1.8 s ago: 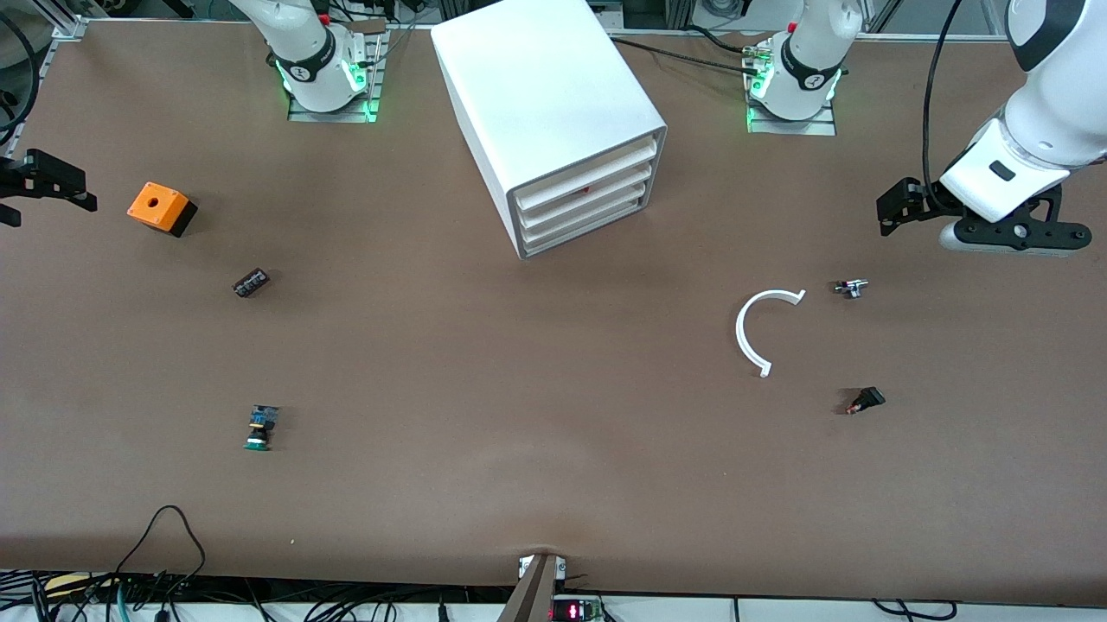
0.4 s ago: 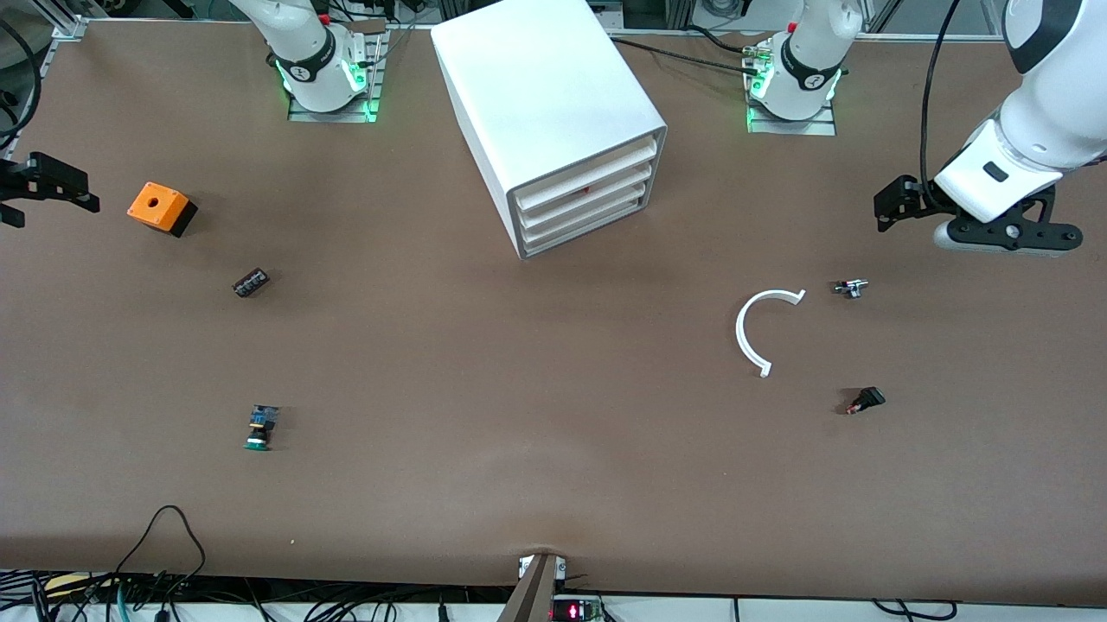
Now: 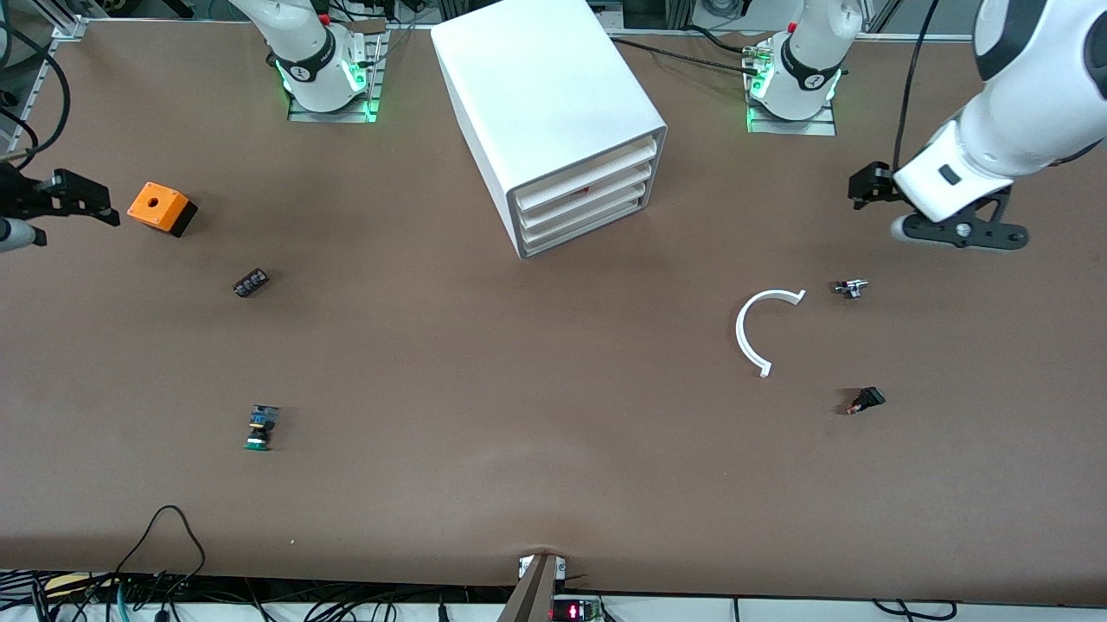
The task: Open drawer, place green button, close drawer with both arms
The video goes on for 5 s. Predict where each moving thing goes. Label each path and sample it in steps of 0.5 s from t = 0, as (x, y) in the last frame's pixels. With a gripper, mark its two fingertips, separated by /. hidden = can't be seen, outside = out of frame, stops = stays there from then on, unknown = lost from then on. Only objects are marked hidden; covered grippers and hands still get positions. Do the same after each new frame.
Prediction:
white drawer: (562, 181) (562, 181) (562, 181) (562, 181) (562, 181) (562, 181) (562, 181) (562, 181) (564, 184) (575, 200) (585, 218)
robot's left gripper: (858, 203)/(924, 211) (779, 191)/(835, 211) (707, 221)/(734, 253) (650, 252)/(658, 285) (608, 229)/(611, 258) (583, 224)/(582, 246) (578, 219)/(577, 230) (577, 218)/(577, 223) (577, 218)/(577, 223) (591, 243)/(591, 247) (612, 270)/(612, 275)
robot's right gripper: (46, 239)/(114, 222) (62, 294)/(127, 277) (97, 325)/(155, 309) (136, 358)/(190, 343) (190, 400)/(240, 383) (225, 400)/(273, 393) (200, 404)/(248, 401) (211, 409)/(259, 405) (215, 412)/(263, 408) (220, 414)/(267, 410) (222, 419)/(269, 415)

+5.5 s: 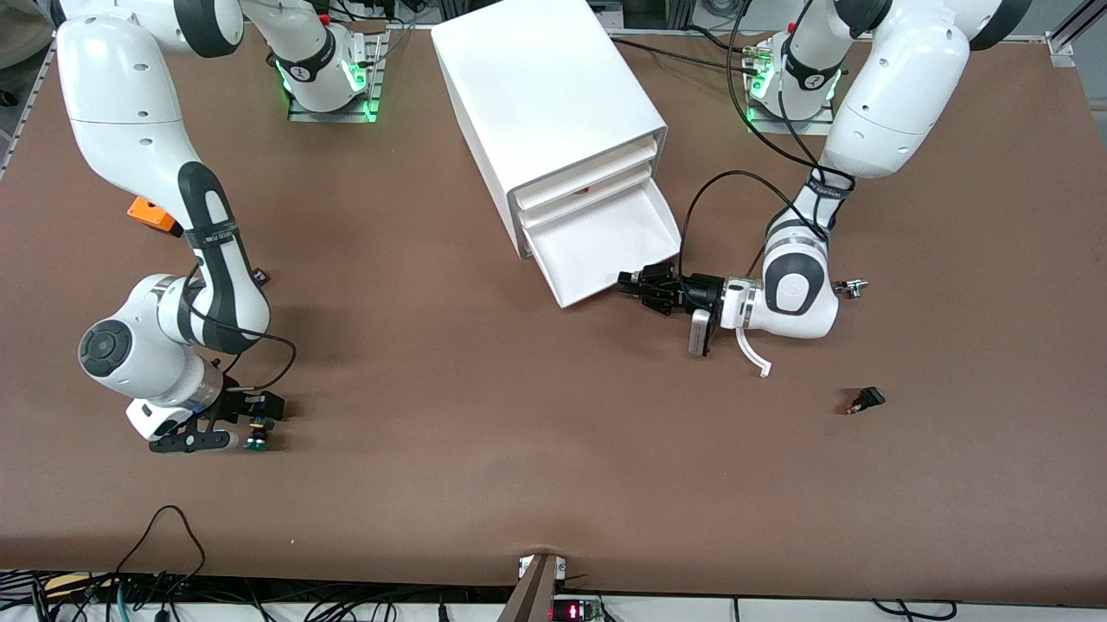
green push button: (261, 428) (261, 428) (261, 428) (262, 428) (267, 428) (273, 428) (284, 431) (310, 433) (395, 411) (481, 376) (526, 347)
robot's left gripper: (618, 279)/(619, 287) (636, 274)/(644, 300) (689, 271)/(715, 304) (783, 274)/(831, 306) (872, 265)/(939, 291) (891, 284)/(964, 284) (899, 255)/(968, 253) (893, 252)/(963, 253) (893, 242)/(963, 243) stops
robot's right gripper: (233, 418)/(276, 415) (240, 419)/(272, 415) (244, 419)/(270, 416) (250, 419)/(271, 416) (253, 419)/(271, 416) (263, 420)/(279, 417) (271, 423)/(287, 420) (294, 424)/(312, 418) (376, 408)/(394, 398) (465, 371)/(481, 359) (512, 341)/(528, 330)

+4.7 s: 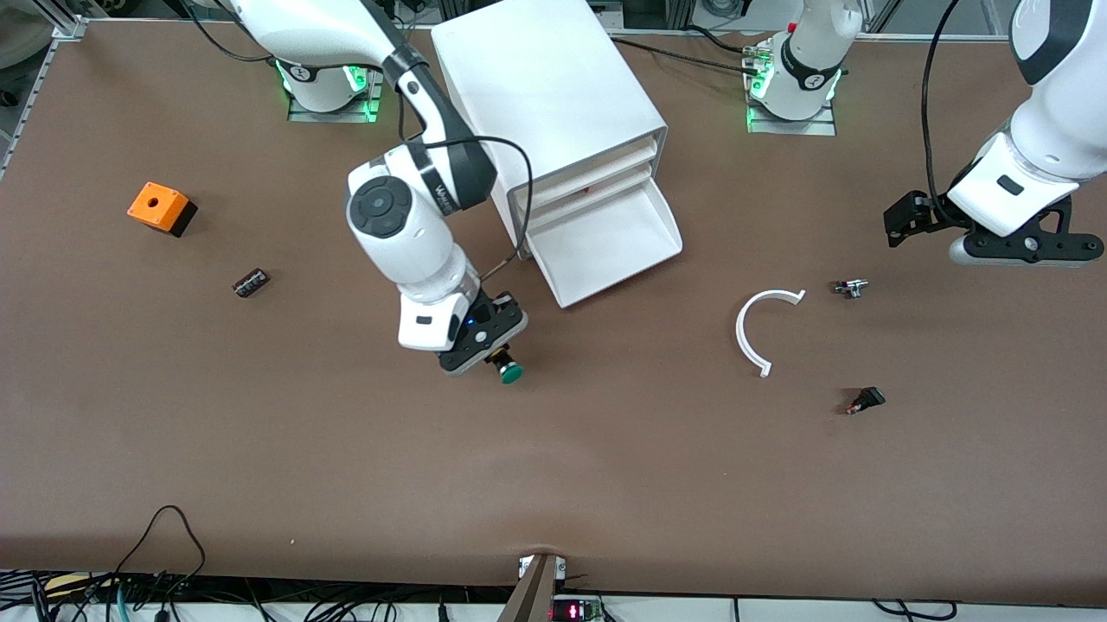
green push button: (503, 363) (542, 336) (580, 305) (605, 280) (612, 269) (609, 265) (607, 263) (607, 263) (611, 259) stops
robot's right gripper: (486, 359)/(502, 347) (525, 331)/(541, 321) (564, 299)/(579, 289) (590, 281)/(602, 268) (604, 267)/(612, 253) (599, 270)/(603, 255) (594, 273)/(597, 258) (593, 274)/(595, 259) (597, 270)/(598, 255) (599, 266)/(599, 251) (602, 261)/(602, 245)

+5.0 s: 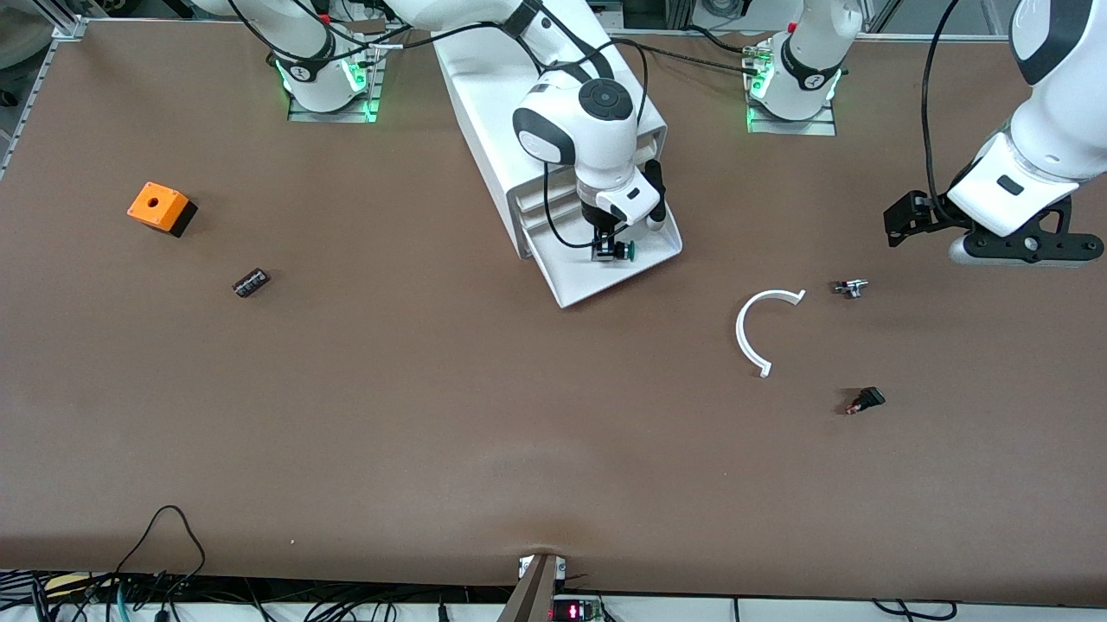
robot's left gripper: (893, 241)/(963, 242) (893, 241)/(963, 242) (893, 241)/(963, 242) (893, 238)/(963, 239) (868, 255)/(932, 257) (806, 314)/(858, 311) (745, 333)/(791, 319) (678, 337)/(720, 320) (622, 322)/(661, 305) (602, 305)/(643, 289) (597, 288)/(637, 272)
robot's right gripper: (602, 261)/(602, 245) (603, 269)/(602, 231) (610, 272)/(614, 231) (606, 279)/(614, 236) (578, 307)/(602, 260) (506, 321)/(544, 273) (369, 327)/(426, 296) (208, 323)/(269, 314) (151, 318)/(212, 312) (77, 289)/(139, 278) (28, 245)/(103, 228)

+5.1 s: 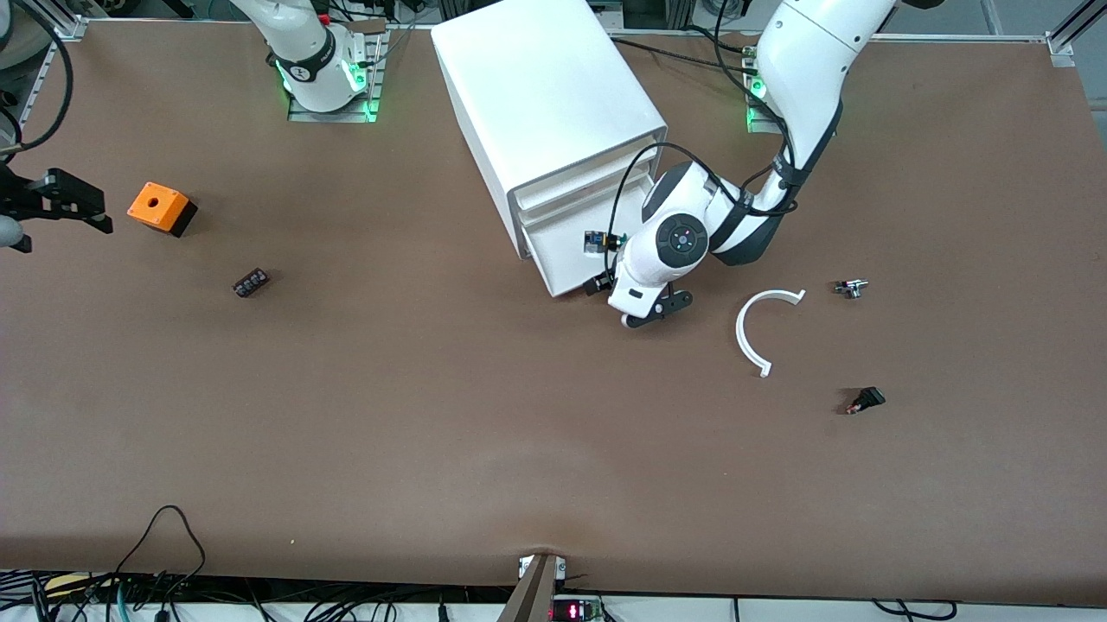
green push button: (605, 242) (597, 228) (590, 214) (585, 206) hidden hidden hidden hidden hidden hidden hidden
white drawer: (592, 228) (583, 214) (574, 200) (569, 191) (562, 181) stops
robot's left gripper: (595, 286)/(635, 270) (587, 272)/(627, 257) (578, 256)/(618, 242) (573, 245)/(613, 232) (566, 231)/(607, 219) (566, 230)/(606, 218) (580, 261)/(621, 246) (651, 272)/(702, 258) (774, 287)/(830, 285) (851, 287)/(907, 295) (886, 271)/(948, 277)

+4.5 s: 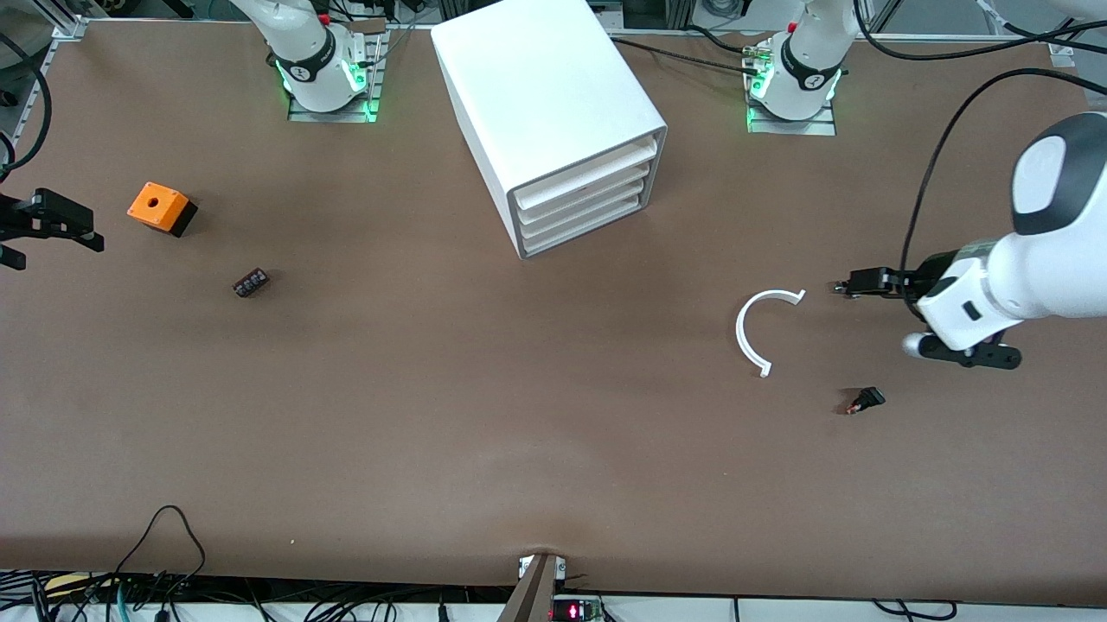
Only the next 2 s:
robot's left gripper: (850, 287)/(906, 295) (885, 272)/(948, 278) (903, 227)/(972, 231) (904, 217)/(972, 221) (902, 214)/(970, 217)

